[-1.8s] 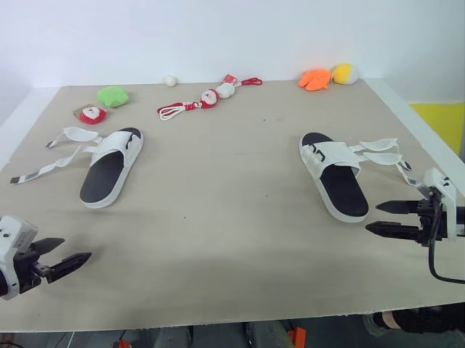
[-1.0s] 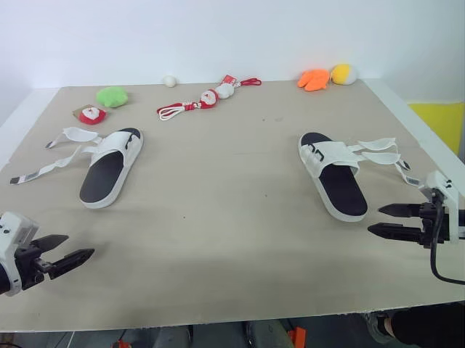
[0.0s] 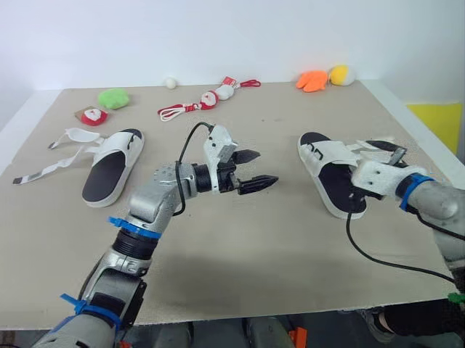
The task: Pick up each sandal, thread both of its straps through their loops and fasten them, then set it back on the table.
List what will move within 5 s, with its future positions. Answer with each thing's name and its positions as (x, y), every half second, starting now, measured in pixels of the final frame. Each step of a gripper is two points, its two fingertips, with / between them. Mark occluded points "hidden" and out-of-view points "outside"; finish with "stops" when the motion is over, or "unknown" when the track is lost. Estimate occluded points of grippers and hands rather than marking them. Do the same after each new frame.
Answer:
white sandal with black insole: (336, 173) (336, 173) (339, 171) (296, 160) (254, 203) (245, 214) (245, 217) (245, 220) (253, 219) stops
left gripper: (261, 154)/(279, 178) (263, 160)/(282, 183) (257, 160)/(278, 183) (218, 148)/(235, 167) (177, 169)/(190, 193) (172, 178)/(184, 203) (176, 183)/(187, 209) (179, 189)/(191, 215) (181, 190)/(191, 217) (181, 189)/(192, 217) (195, 201)/(202, 219)
right gripper: (365, 141)/(349, 168) (349, 136)/(341, 164) (336, 150)/(336, 161) (288, 140)/(292, 148) (242, 193)/(246, 196) (232, 207)/(237, 209) (232, 210)/(237, 212) (232, 214)/(237, 216) (242, 215)/(246, 217) (261, 188)/(266, 213) (263, 167)/(270, 192)

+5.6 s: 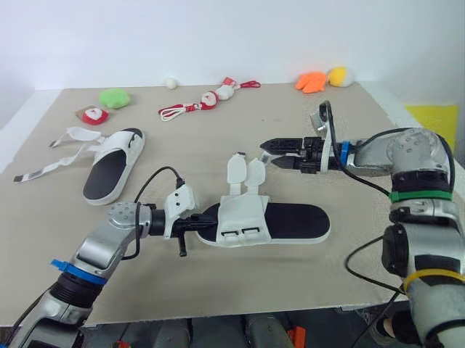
right gripper: (259, 146)/(270, 161) (256, 156)/(267, 176) (252, 147)/(261, 166) (249, 155)/(253, 159) (233, 159)/(237, 164) (237, 190)/(249, 211) (248, 205)/(255, 233) (252, 211)/(251, 236) (237, 218)/(238, 231) (222, 225)/(225, 227) (237, 199)/(240, 201)

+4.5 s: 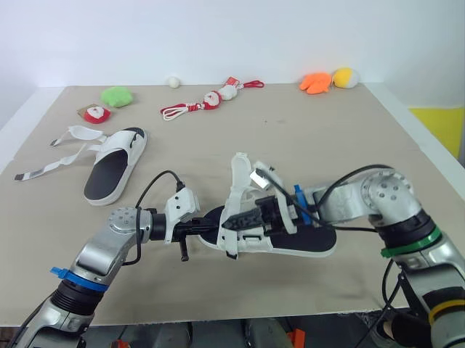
right gripper: (222, 225)/(225, 227) (237, 199)/(240, 201) (239, 189)/(242, 191) (228, 200)/(231, 201) (227, 202)/(230, 203) (231, 200)/(234, 202) (232, 200)/(236, 202) (222, 193)/(229, 199) (213, 186)/(222, 195) (227, 183)/(230, 186) (252, 183)/(255, 184)

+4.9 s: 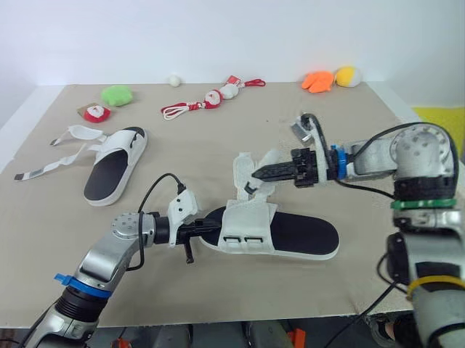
white sandal with black insole: (265, 226) (266, 227) (266, 228) (267, 229) (267, 230) (268, 231) (268, 232) (268, 232) (269, 234) stops
right gripper: (251, 175)/(254, 176) (254, 215)/(256, 217) (252, 219)/(255, 221) (251, 223)/(254, 224) (251, 225)/(254, 227) (252, 227)/(255, 229) (252, 228)/(255, 230) (251, 229)/(254, 231) (252, 235)/(255, 236) (250, 238)/(253, 240) (247, 240)/(250, 242)

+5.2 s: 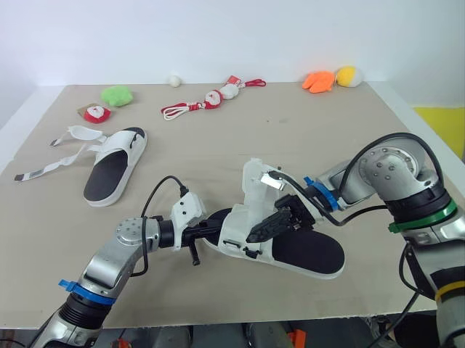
right gripper: (246, 241)/(248, 242) (247, 247)/(251, 249) (248, 253)/(254, 248) (252, 244)/(257, 237) (245, 233)/(249, 233) (254, 237)/(257, 238) (271, 284)/(274, 269) (269, 288)/(272, 275) (262, 280)/(265, 276) (258, 279)/(261, 281) (265, 302)/(269, 303)

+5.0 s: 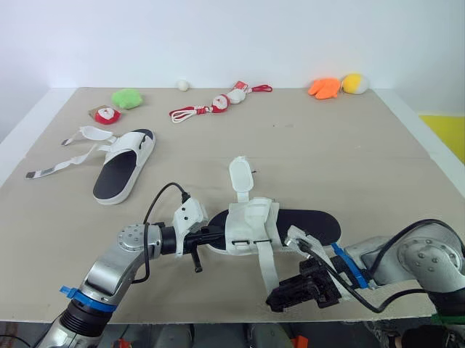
right gripper: (265, 302)/(269, 303) (299, 323)/(289, 278) (306, 277)/(293, 252) (281, 280)/(267, 263) (274, 288)/(264, 280) (271, 278)/(267, 276) (263, 239)/(260, 237) (256, 199)/(253, 198) (253, 178)/(250, 176) (259, 181)/(256, 179) (264, 186)/(261, 185)

